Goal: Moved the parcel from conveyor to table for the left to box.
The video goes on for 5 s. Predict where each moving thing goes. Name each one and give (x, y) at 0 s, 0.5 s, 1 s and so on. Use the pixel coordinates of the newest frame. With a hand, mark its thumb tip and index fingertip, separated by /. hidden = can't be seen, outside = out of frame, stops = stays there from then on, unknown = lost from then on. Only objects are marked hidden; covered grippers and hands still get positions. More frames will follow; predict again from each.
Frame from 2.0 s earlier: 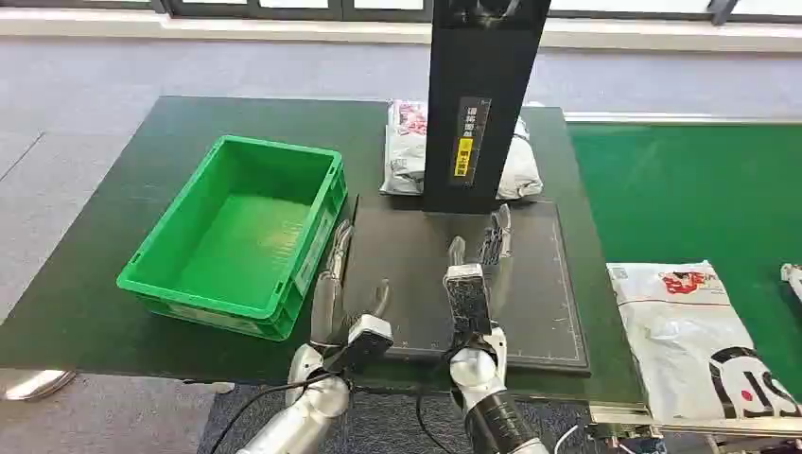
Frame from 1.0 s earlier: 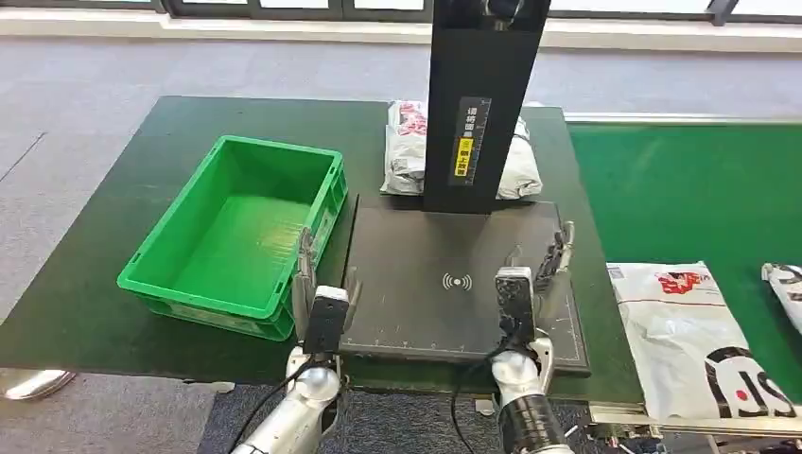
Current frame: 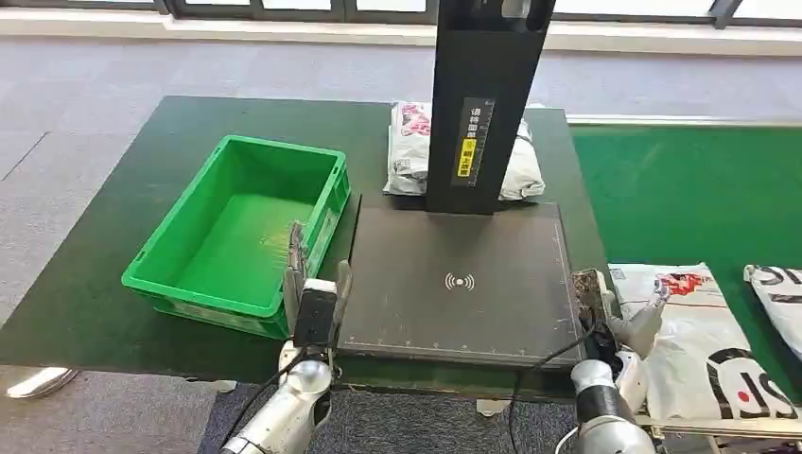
white plastic parcel with red and black print: (692, 340) (692, 340) (693, 342) (684, 334) (670, 298) (624, 257) (490, 240) (421, 252) (389, 259) (391, 254) (399, 257)
white plastic parcel with red and black print: (786, 316) (783, 325) (781, 330) (778, 331) (776, 332) (773, 332) (765, 332) (758, 332) (750, 332) (742, 332) (732, 332)
left robot hand: (345, 262)/(297, 223) (346, 262)/(299, 223) (341, 263)/(296, 225) (339, 263)/(294, 223) (338, 265)/(293, 223) (337, 264)/(291, 221) (336, 258)/(288, 214) (340, 255)/(291, 210) (348, 252)/(296, 200) (359, 252)/(309, 197) (380, 261)/(343, 203)
right robot hand: (601, 276)/(663, 286) (630, 319)/(704, 315) (665, 365)/(718, 355) (675, 352)/(708, 343) (664, 327)/(694, 318) (630, 295)/(658, 281) (535, 264)/(556, 238) (464, 261)/(480, 235) (426, 262)/(440, 234) (429, 248)/(450, 217) (449, 247)/(475, 204)

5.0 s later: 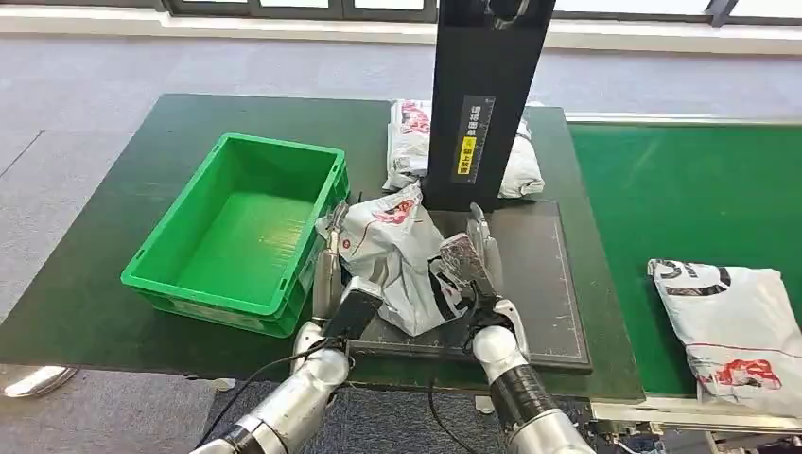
white plastic parcel with red and black print: (399, 257) (402, 257) (405, 256) (411, 255) (358, 211) (290, 179) (232, 204) (174, 228) (212, 215) (251, 202) (254, 213)
white plastic parcel with red and black print: (732, 332) (722, 332) (713, 332) (704, 332) (694, 332) (688, 331) (684, 330) stops
white plastic parcel with red and black print: hidden hidden hidden (800, 291) (797, 296) (794, 304) (791, 313) (788, 321) (786, 328) (783, 335) (781, 338)
left robot hand: (380, 261)/(343, 203) (415, 286)/(400, 245) (427, 296)/(412, 256) (430, 288)/(415, 263) (377, 231)/(358, 201) (323, 182)/(303, 150) (272, 197)/(247, 162) (221, 211)/(190, 173) (217, 190)/(192, 156) (213, 169)/(193, 138) (204, 180)/(180, 152)
right robot hand: (449, 247)/(475, 204) (480, 241)/(509, 203) (495, 238)/(524, 196) (505, 229)/(533, 191) (512, 231)/(534, 192) (524, 241)/(543, 206) (533, 246)/(552, 213) (543, 251)/(561, 221) (539, 250)/(557, 220) (535, 248)/(553, 219) (541, 255)/(566, 228)

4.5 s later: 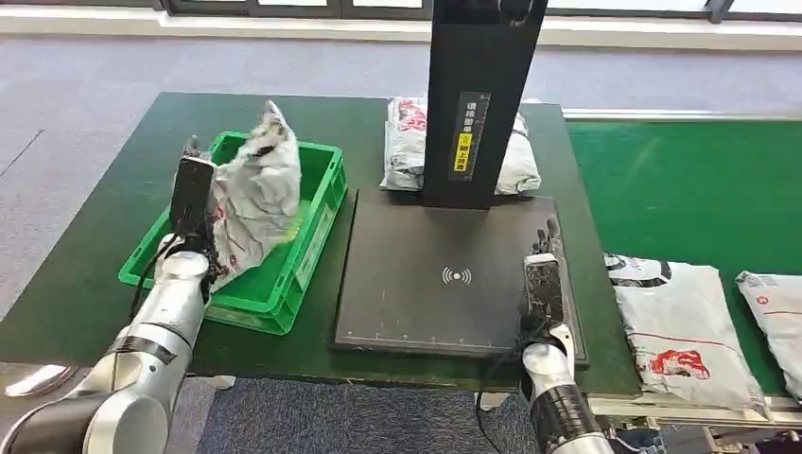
white plastic parcel with red and black print: (251, 202) (254, 213) (258, 225) stops
white plastic parcel with red and black print: (783, 335) (781, 338) (779, 341) (778, 342) (779, 344) (779, 347) stops
left robot hand: (213, 169)/(193, 138) (204, 180)/(180, 152) (195, 191)/(167, 165) (256, 204)/(225, 176) (345, 214)/(308, 173) (364, 224)/(324, 166) (365, 228)/(327, 172) (363, 231)/(325, 176) stops
right robot hand: (535, 248)/(553, 219) (541, 255)/(566, 228) (547, 261)/(580, 236) (577, 263)/(624, 252) (615, 287)/(673, 285) (630, 319)/(683, 308) (628, 317)/(667, 306) (616, 299)/(646, 285) (598, 263)/(619, 242) (574, 244)/(598, 229) (590, 260)/(637, 244)

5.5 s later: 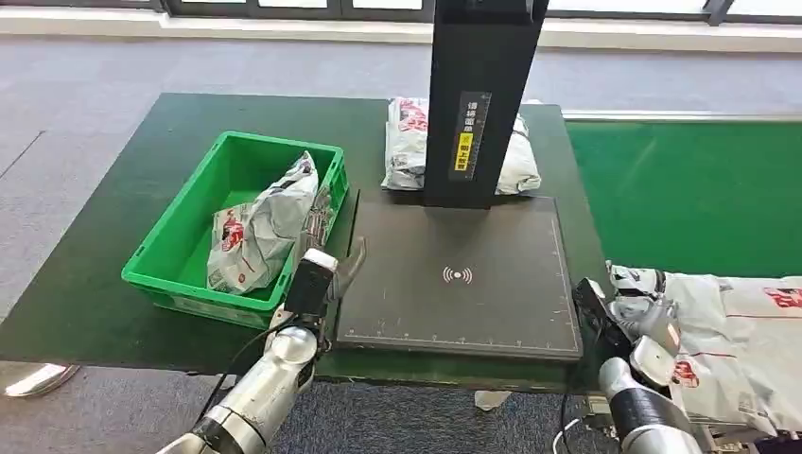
white plastic parcel with red and black print: (679, 342) (675, 336) (637, 273) (476, 242) (415, 257) (420, 266) (424, 272) (426, 272) (431, 271) (431, 264) (406, 235)
white plastic parcel with red and black print: (772, 349) (764, 350) (759, 346) (752, 350) (746, 351) (737, 352) (728, 352) (719, 352) (710, 352) (699, 352) (693, 351)
left robot hand: (362, 238)/(326, 184) (365, 236)/(330, 183) (357, 237)/(320, 184) (352, 231)/(311, 187) (348, 231)/(306, 185) (338, 232)/(293, 185) (343, 230)/(297, 180) (405, 231)/(369, 181) (461, 298)/(442, 267) (463, 306)/(452, 283) (427, 247)/(424, 212)
right robot hand: (617, 310)/(659, 296) (620, 307)/(652, 295) (614, 260)/(633, 251) (495, 216)/(511, 195) (427, 227)/(442, 204) (436, 226)/(453, 196) (449, 223)/(466, 188) (489, 219)/(507, 187) (580, 248)/(608, 217) (627, 254)/(655, 224) (619, 244)/(644, 214)

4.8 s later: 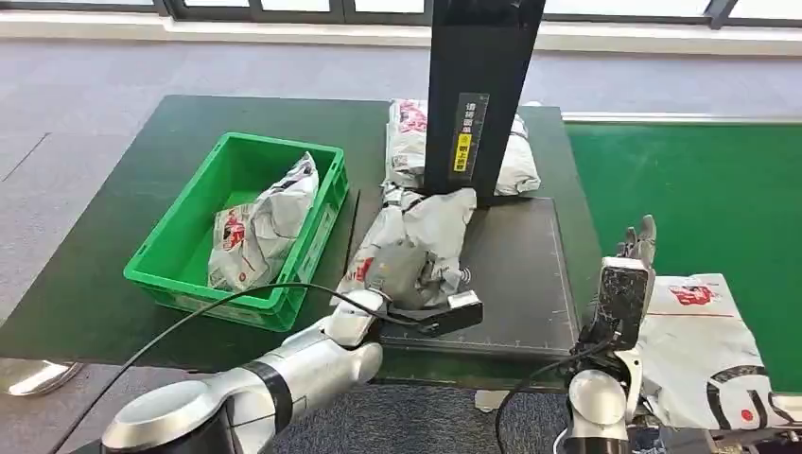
white plastic parcel with red and black print: (415, 253) (393, 207) (379, 190) (373, 190) (377, 201) (377, 201) (377, 201) (377, 201) (377, 205) (357, 221) (339, 205)
left robot hand: (442, 286)/(430, 256) (403, 188)/(415, 145) (278, 161)/(275, 131) (195, 164)/(182, 140) (210, 178)/(187, 147) (257, 186)/(229, 147) (318, 216)/(300, 170) (379, 246)/(371, 192) (391, 269)/(386, 231) (361, 270)/(344, 243) (335, 217)/(320, 186)
right robot hand: (623, 248)/(648, 217) (614, 238)/(638, 211) (586, 233)/(605, 206) (561, 224)/(575, 200) (540, 221)/(549, 198) (526, 221)/(533, 198) (524, 220)/(532, 197) (522, 219)/(530, 197) (493, 210)/(501, 187) (467, 204)/(474, 178) (471, 207)/(479, 184)

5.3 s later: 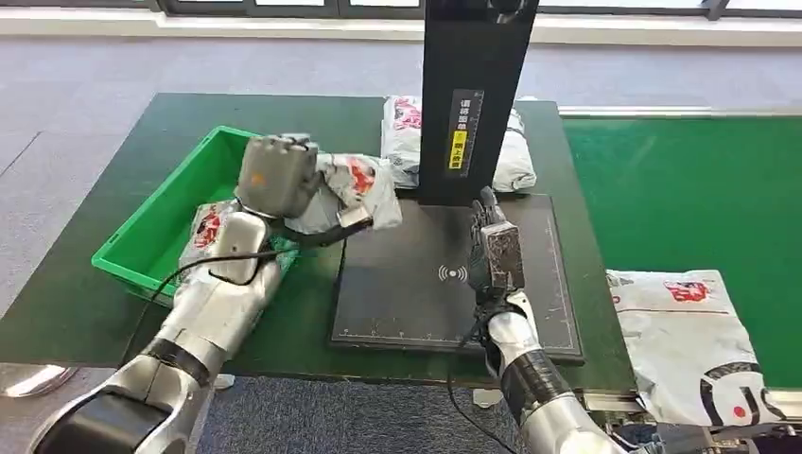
white plastic parcel with red and black print: (330, 191) (253, 104) (232, 132) (234, 156) (239, 172) (243, 186) stops
left robot hand: (322, 178)/(311, 143) (203, 83)/(169, 53) (201, 110)/(176, 78) (201, 139)/(177, 106) (195, 160)/(166, 128) (206, 175)/(173, 143) (288, 166)/(251, 133) (321, 186)/(285, 149) (342, 213)/(307, 171) (358, 235)/(325, 190) (357, 236)/(325, 193)
right robot hand: (477, 211)/(486, 189) (499, 217)/(509, 194) (511, 221)/(523, 194) (519, 226)/(531, 199) (527, 231)/(539, 206) (541, 237)/(559, 217) (578, 252)/(626, 247) (601, 279)/(656, 276) (620, 309)/(678, 304) (637, 335)/(693, 326) (646, 339)/(681, 328)

